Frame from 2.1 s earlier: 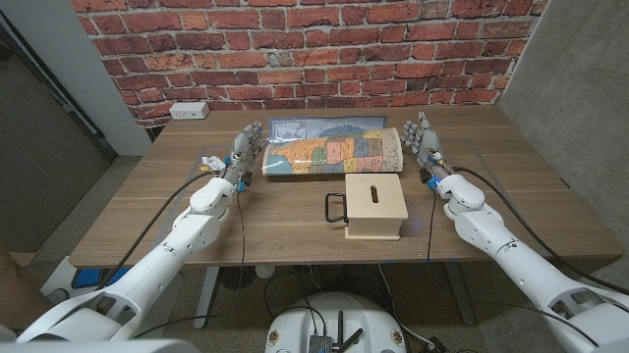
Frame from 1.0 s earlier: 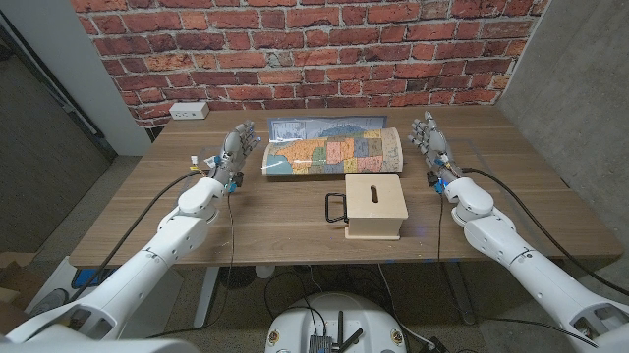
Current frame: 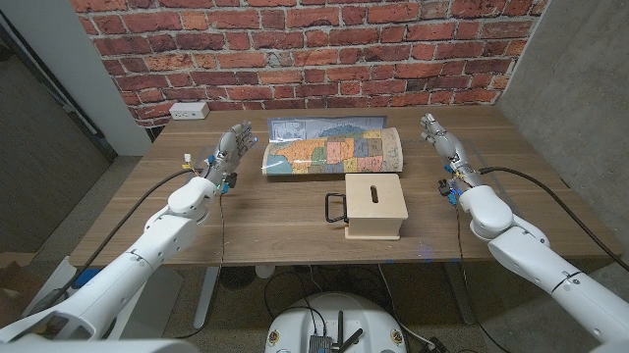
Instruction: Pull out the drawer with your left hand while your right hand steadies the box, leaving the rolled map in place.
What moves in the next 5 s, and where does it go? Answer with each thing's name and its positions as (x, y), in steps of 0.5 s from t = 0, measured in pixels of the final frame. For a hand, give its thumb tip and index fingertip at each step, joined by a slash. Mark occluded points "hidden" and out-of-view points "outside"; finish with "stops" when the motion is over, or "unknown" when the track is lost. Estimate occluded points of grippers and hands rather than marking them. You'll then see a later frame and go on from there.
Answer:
left hand: (255, 139)/(248, 123) (253, 139)/(247, 124) (253, 139)/(247, 123) (255, 138)/(250, 122) (257, 137)/(255, 121) (265, 134)/(266, 118) (274, 130)/(280, 116) (281, 129)/(288, 116) (289, 132)/(295, 119) (295, 141)/(301, 126) (300, 154)/(308, 135)
right hand: (423, 134)/(423, 119) (425, 135)/(423, 121) (419, 135)/(420, 127) (409, 145)/(413, 134) (398, 157)/(405, 141) (388, 169)/(397, 147) (380, 180)/(390, 154) (378, 191)/(385, 163) (378, 203)/(385, 173) (377, 213)/(384, 183) (375, 221)/(381, 190)

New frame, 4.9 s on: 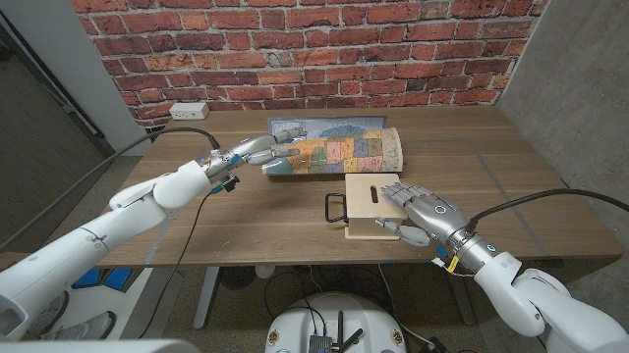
left hand: (299, 151)/(307, 133) (305, 164)/(314, 143) (306, 178)/(319, 157) (306, 187)/(323, 167) (305, 195)/(323, 178) (303, 201)/(322, 186) (299, 203)/(321, 191) (297, 202)/(321, 194) (296, 203)/(322, 197) (298, 205)/(324, 201) (299, 207)/(325, 204)

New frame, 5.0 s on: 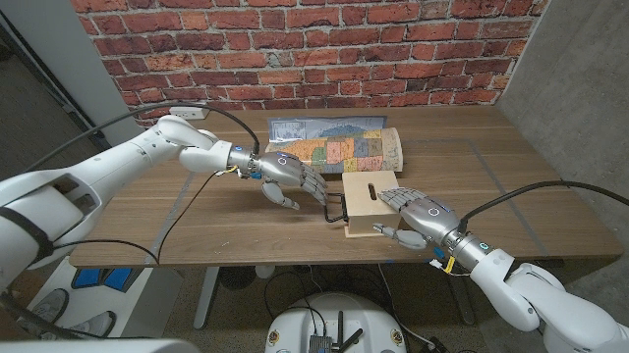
left hand: (299, 207)/(325, 204) (301, 208)/(328, 206) (304, 209)/(330, 208) (305, 211)/(331, 208) (306, 213)/(331, 209) (307, 216)/(331, 209) (310, 217)/(333, 210) (313, 218)/(334, 210) (315, 219)/(335, 212) stops

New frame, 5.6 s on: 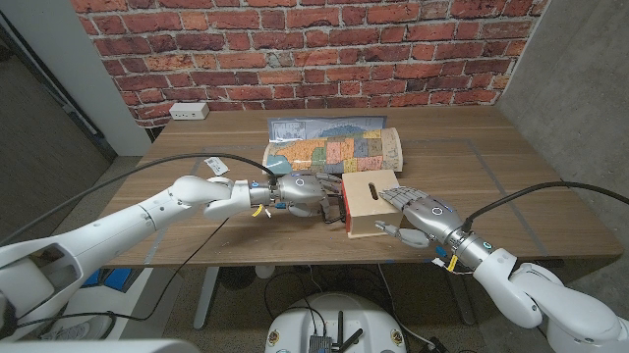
red-fronted drawer with black handle: (363, 205) (360, 205) (357, 205) (354, 205) (351, 204) (348, 205) (344, 205) (341, 205) (337, 205) (332, 205) (327, 204)
left hand: (316, 213)/(328, 217) (314, 213)/(326, 217) (311, 214)/(323, 218) (307, 214)/(319, 218) (304, 214)/(316, 218) (301, 215)/(313, 218) (297, 215)/(309, 218) (295, 216)/(306, 218) (292, 216)/(302, 219) (286, 215)/(297, 219) (282, 214)/(293, 218)

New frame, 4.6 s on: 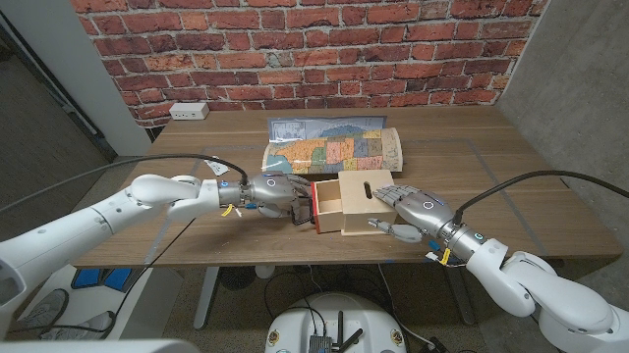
red-fronted drawer with black handle: (331, 205) (327, 204) (324, 204) (321, 204) (316, 204) (312, 205) (307, 205) stops
left hand: (285, 215)/(297, 219) (281, 214)/(292, 218) (279, 214)/(289, 218) (276, 214)/(286, 219) (272, 213)/(282, 219) (268, 212)/(277, 219) (264, 211)/(273, 217) (261, 210)/(269, 216) (258, 213)/(269, 214) (258, 213)/(269, 209) (257, 207)/(268, 203)
right hand: (369, 222)/(372, 192) (367, 221)/(371, 192) (367, 221)/(371, 192) (367, 221)/(370, 192) (366, 220)/(370, 192) (366, 220)/(370, 191) (364, 219)/(369, 190) (363, 218)/(368, 189) (362, 217)/(367, 189) (361, 216)/(366, 189) (359, 212)/(364, 185)

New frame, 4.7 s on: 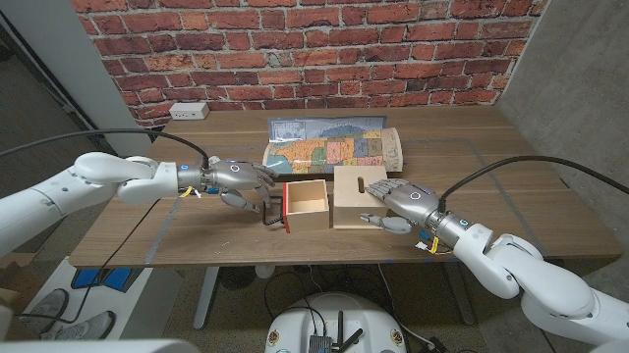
left hand: (258, 210)/(268, 205) (256, 205)/(267, 200) (254, 199)/(265, 196) (254, 193)/(264, 189) (259, 183)/(266, 178) (265, 172)/(271, 166) (272, 164)/(276, 155) (272, 156)/(280, 146) (269, 149)/(275, 138) (266, 143)/(266, 131) (263, 137)/(258, 124)
right hand: (360, 216)/(365, 188) (358, 210)/(363, 183) (356, 204)/(362, 177) (355, 195)/(362, 169) (356, 184)/(365, 159) (360, 174)/(371, 150) (366, 164)/(378, 141) (374, 155)/(386, 135) (385, 145)/(396, 129) (397, 135)/(406, 123) (408, 126)/(416, 117)

